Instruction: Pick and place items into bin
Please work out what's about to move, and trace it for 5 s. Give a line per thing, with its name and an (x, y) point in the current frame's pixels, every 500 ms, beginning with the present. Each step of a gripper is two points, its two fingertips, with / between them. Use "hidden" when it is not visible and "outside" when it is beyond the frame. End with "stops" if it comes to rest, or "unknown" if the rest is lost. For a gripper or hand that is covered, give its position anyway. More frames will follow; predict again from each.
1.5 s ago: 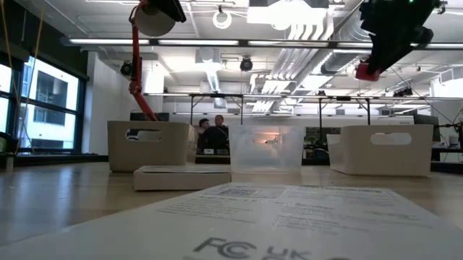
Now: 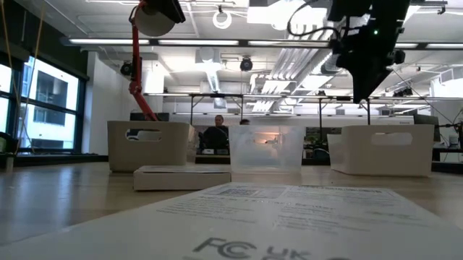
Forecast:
flat white box with FCC markings: (269, 228) (269, 228) (269, 228) (269, 228) (269, 228) (269, 228) (319, 220) (335, 204) (341, 188) stops
robot's left gripper: (185, 11)/(181, 12) (190, 6)/outside outside (191, 2)/outside (237, 42)/outside (284, 85)/(208, 58) (299, 158)/(244, 172) (305, 157)/(305, 163) (314, 113)/(313, 102) (262, 86)/(253, 72) (255, 86)/(247, 70)
robot's right gripper: (357, 102)/(362, 99) (368, 63)/(371, 68) (410, 27)/(402, 40) outside/(410, 14) outside/(428, 13) outside/(423, 9) outside/(422, 4) outside/(425, 1) outside/(450, 3) (461, 70)/(454, 87) outside/(443, 127)

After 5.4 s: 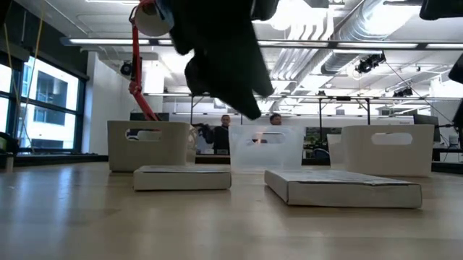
flat white box with FCC markings: (341, 188) (341, 188) (341, 188) (341, 188) (342, 185) (344, 166) (350, 179) (354, 191) (353, 191) (349, 191) (344, 191)
robot's left gripper: (260, 94)/(269, 71) (261, 121)/(255, 122) (257, 164)/(253, 173) (259, 160)/(255, 172) (273, 153)/(269, 167) (270, 158)/(268, 168) (266, 155)/(266, 162) (295, 130)/(301, 130) (287, 135)/(289, 139) (291, 150)/(292, 156) (287, 146)/(287, 152)
robot's right gripper: outside/(455, 127) outside outside (440, 132)/(451, 153) (405, 137)/(417, 159) (383, 142)/(396, 165) (379, 130)/(391, 154) (383, 131)/(396, 155) (376, 126)/(388, 151) (375, 120)/(387, 146) (377, 120)/(388, 146)

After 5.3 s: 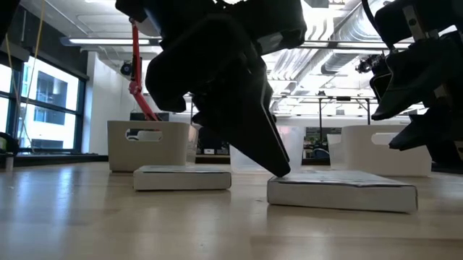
flat white box with FCC markings: (341, 191) (342, 191) (342, 191) (344, 188) (347, 183) (347, 176) (346, 172) (352, 169) (362, 165) (372, 162) (363, 154)
robot's left gripper: (286, 144)/(286, 150) (282, 129)/(278, 133) (286, 129)/(282, 135) (284, 145)/(278, 153) (285, 150)/(280, 158) (283, 151)/(278, 160) (283, 152)/(277, 161) (286, 151)/(281, 160) (285, 151)/(280, 161) (286, 146)/(282, 155) (286, 47)/(285, 38)
robot's right gripper: (377, 121)/(389, 147) (377, 121)/(389, 147) (376, 121)/(388, 147) (374, 116)/(385, 142) (378, 119)/(391, 146) (373, 154)/(389, 182) (358, 156)/(373, 182) (331, 152)/(345, 175) (318, 151)/(328, 166) (332, 151)/(340, 166) (320, 133)/(327, 148)

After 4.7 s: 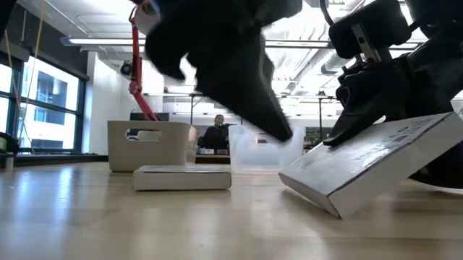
flat white box with FCC markings: (376, 160) (354, 149) (334, 100) (316, 86) (298, 73) (284, 73) (277, 95) (268, 119) (267, 133) (267, 141) (267, 149)
robot's left gripper: (290, 119)/(289, 122) (271, 19)/(270, 11) (235, 36)/(228, 34) (189, 54)/(176, 58) (145, 40)/(128, 44) (141, 24)/(127, 28) (143, 23)/(134, 26) stops
robot's right gripper: (330, 149)/(338, 164) (313, 119)/(320, 135) (303, 90)/(305, 99) (290, 36)/(292, 45) (292, 40)/(294, 47) (286, 65)/(288, 70) (281, 86)/(283, 90) (260, 108)/(262, 111) (262, 123)/(266, 127) (258, 120)/(263, 125) (256, 116)/(266, 126)

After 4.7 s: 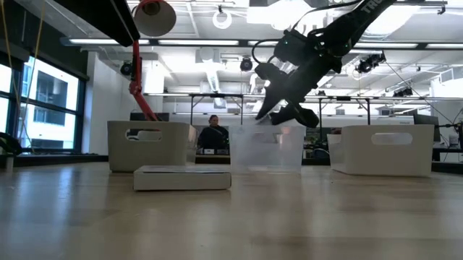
flat white box with FCC markings: (267, 144) (267, 152) (266, 159) stops
flat white cardboard box: (182, 178) (182, 178) (182, 178) (182, 178) (182, 178) (183, 178) (190, 178) (196, 178) (201, 178) (203, 178) (206, 178)
robot's left gripper: (140, 24)/(134, 28) (140, 24)/(134, 28) (136, 27)/(129, 30) (124, 77)/(116, 73) (116, 114)/(107, 117) (128, 147)/(117, 155) (135, 155)/(118, 165) (160, 160)/(148, 164) (169, 156)/(158, 159) (173, 153)/(161, 156) (179, 149)/(167, 151)
robot's right gripper: (257, 119)/(264, 126) (257, 110)/(268, 121) (262, 66)/(268, 79) (272, 29)/(274, 48) (264, 29)/(269, 54) (229, 94)/(240, 116) (223, 126)/(237, 145) (230, 134)/(245, 152) (252, 153)/(269, 168) (247, 148)/(262, 168) (258, 150)/(272, 170)

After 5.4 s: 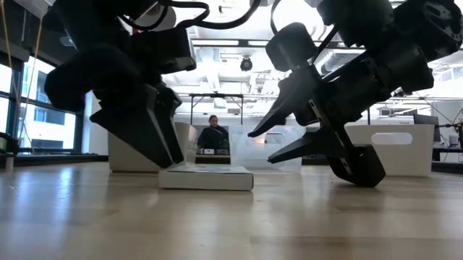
flat white cardboard box: (206, 178) (209, 168) (209, 164) (209, 164) (211, 162) (211, 161) (212, 160) (215, 159) (216, 158) (215, 158) (211, 151)
robot's left gripper: (183, 146)/(172, 148) (183, 152)/(172, 156) (183, 153)/(172, 157) (183, 153)/(172, 157) (185, 152)/(175, 156) (187, 151)/(177, 156) (187, 151)/(178, 155) (188, 150)/(179, 155) (203, 119)/(196, 118) (178, 79)/(163, 76) (110, 55)/(90, 57)
robot's right gripper: (260, 154)/(273, 173) (259, 160)/(272, 178) (252, 155)/(268, 178) (226, 148)/(240, 168) (225, 148)/(238, 167) (217, 144)/(229, 162) (218, 146)/(226, 158) (219, 146)/(223, 152) (218, 144)/(222, 151) (218, 145)/(222, 151) (214, 137)/(217, 142)

